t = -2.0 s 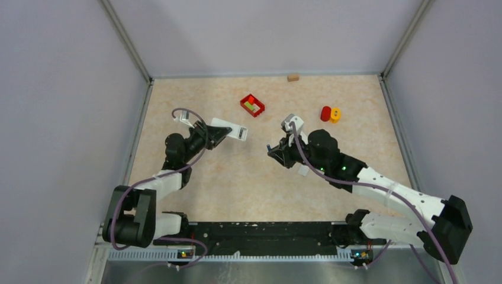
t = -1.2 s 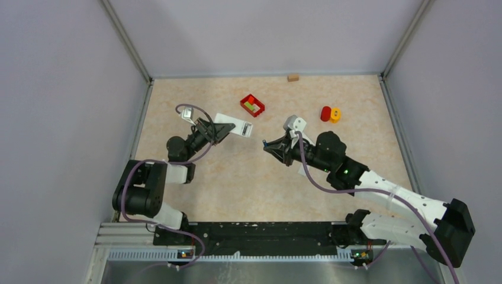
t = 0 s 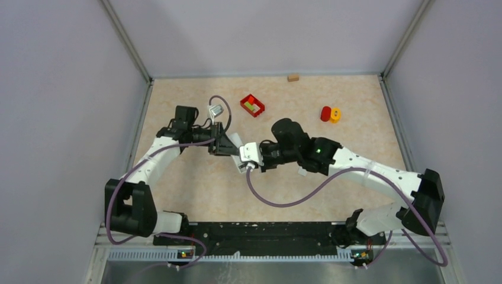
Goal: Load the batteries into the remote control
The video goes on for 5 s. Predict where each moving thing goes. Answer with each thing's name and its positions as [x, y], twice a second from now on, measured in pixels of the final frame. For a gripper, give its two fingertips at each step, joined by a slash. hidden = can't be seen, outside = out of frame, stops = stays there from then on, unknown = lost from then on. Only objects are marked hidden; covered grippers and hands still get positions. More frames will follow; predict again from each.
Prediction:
robot's right gripper: [247, 162]/[247, 160] [249, 176]/[249, 174] [250, 177]/[249, 173] [252, 182]/[249, 169] [249, 173]/[256, 157] [252, 176]/[266, 171] [242, 174]/[254, 171] [243, 174]/[252, 170] [243, 175]/[251, 171] [244, 173]/[250, 171] [246, 172]/[250, 169]

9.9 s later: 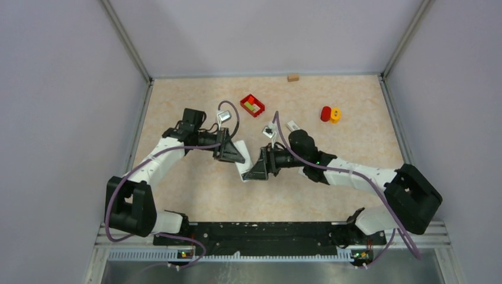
white remote control: [244, 161] [246, 145] [242, 132] [242, 131] [240, 130] [237, 130] [234, 133] [231, 134] stops
blue battery: [247, 177] [253, 159] [254, 144] [254, 142] [252, 141] [250, 140] [247, 141] [243, 143] [241, 145] stops
robot's left gripper: [244, 161]/[245, 160] [245, 145]/[246, 144] [243, 132]/[244, 132] [243, 131]/[244, 131] [241, 131]/[242, 130] [240, 130]/[240, 130] [236, 132]/[238, 131] [229, 136]/[231, 135] stops
robot's right gripper: [245, 176]/[251, 171] [257, 155]/[263, 156] [260, 138]/[264, 141] [257, 136]/[259, 138] [255, 135]/[256, 137] [254, 133]/[257, 137] [269, 132]/[281, 130] [289, 165]/[304, 156] [299, 174]/[310, 163] [301, 175]/[310, 165] [300, 176]/[307, 167]

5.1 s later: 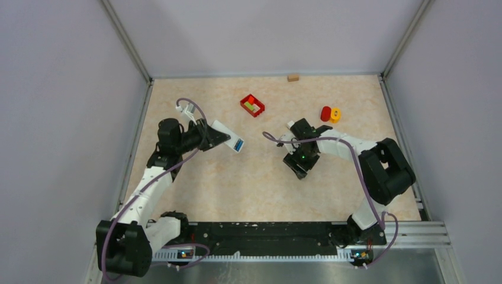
white remote control: [227, 136] [227, 135] [227, 135] [230, 139] [232, 146] hidden hidden hidden hidden hidden hidden
robot's left gripper: [227, 137]/[229, 136] [227, 136]/[229, 135] [227, 135]/[228, 134] [230, 138]/[232, 137] [235, 148]/[236, 148] [233, 148]/[234, 148] stops
robot's right gripper: [300, 178]/[307, 168] [299, 179]/[307, 169] [300, 177]/[306, 169] [279, 168]/[284, 158] [250, 168]/[254, 157] [244, 165]/[249, 154] stops

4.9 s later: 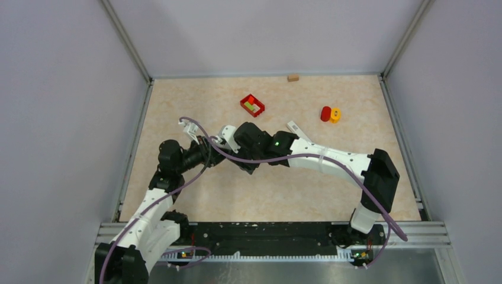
white remote control: hidden hidden hidden hidden hidden hidden hidden hidden [230, 155] [232, 155] [231, 144]
white battery cover: hidden hidden hidden hidden hidden hidden hidden hidden [238, 162] [242, 162] [242, 150]
robot's right gripper: [242, 166]/[248, 156] [241, 165]/[247, 155] [241, 164]/[246, 154] [241, 162]/[247, 152] [244, 165]/[250, 155] [245, 166]/[251, 155] [244, 165]/[251, 154] [241, 164]/[249, 151] [235, 165]/[248, 146] [235, 167]/[248, 148] [259, 136]/[275, 138]

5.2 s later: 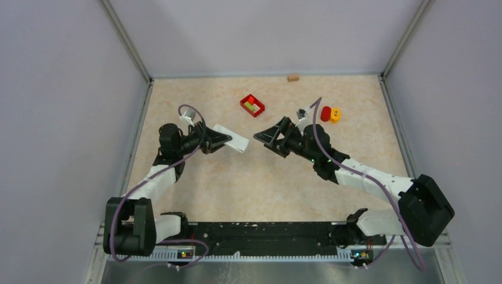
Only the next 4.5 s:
white remote control: [231, 139] [230, 130] [230, 127] [229, 125] [228, 122] [226, 118] [239, 127] [245, 139] [243, 141] [244, 129]
white battery cover: [242, 144] [241, 137] [242, 131] [241, 130] [240, 127] [239, 123] [250, 136] [254, 150] [251, 153] [250, 142]
robot's left gripper: [230, 139]/[231, 136] [230, 130]/[230, 128] [229, 126]/[229, 123] [229, 125]/[229, 122] [229, 122]/[229, 120] [229, 118]/[230, 117] [245, 128]/[246, 128] [248, 140]/[248, 141] [246, 142]/[246, 143] [245, 137]/[246, 140]
robot's right gripper: [255, 135]/[264, 143] [245, 132]/[250, 140] [243, 132]/[245, 135] [243, 132]/[244, 134] [242, 131]/[243, 132] [239, 125]/[240, 126] [245, 131]/[253, 131] [253, 151]/[260, 140] [252, 153]/[253, 150] [249, 148]/[250, 146]

